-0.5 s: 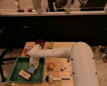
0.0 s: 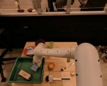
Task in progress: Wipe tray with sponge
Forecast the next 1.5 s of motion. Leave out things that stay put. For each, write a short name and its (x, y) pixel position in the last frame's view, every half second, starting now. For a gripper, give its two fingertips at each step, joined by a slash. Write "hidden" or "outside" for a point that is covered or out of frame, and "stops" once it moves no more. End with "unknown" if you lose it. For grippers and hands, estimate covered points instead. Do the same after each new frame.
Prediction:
blue-gray sponge: (35, 67) (30, 67) (33, 67) (36, 68)
robot's right gripper: (37, 66)/(34, 65) (32, 66)/(29, 65) (32, 68)/(29, 66) (38, 67)/(36, 65)

